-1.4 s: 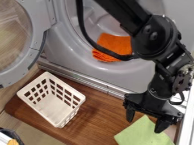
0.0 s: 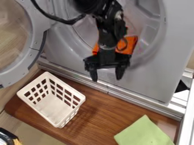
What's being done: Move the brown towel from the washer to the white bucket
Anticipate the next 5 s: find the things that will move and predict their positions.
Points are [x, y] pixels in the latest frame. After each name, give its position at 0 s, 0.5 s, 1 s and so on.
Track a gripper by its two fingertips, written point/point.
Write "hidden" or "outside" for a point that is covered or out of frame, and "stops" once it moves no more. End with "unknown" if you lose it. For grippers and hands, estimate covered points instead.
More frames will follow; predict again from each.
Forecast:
orange towel: [115, 48] [115, 48] [115, 48] [115, 47] [116, 47] [114, 52] [104, 61] [84, 77] [67, 91] [64, 97] [65, 101]
black robot gripper: [95, 81]/[119, 80] [100, 63]/[123, 60] [99, 54]/[121, 51] [103, 53]/[119, 52] [108, 53]/[117, 54] [106, 57]/[114, 58] [96, 64]/[104, 65] [77, 82]/[85, 81] [61, 96]/[69, 94] [59, 102]/[68, 99] [60, 105]/[71, 100]

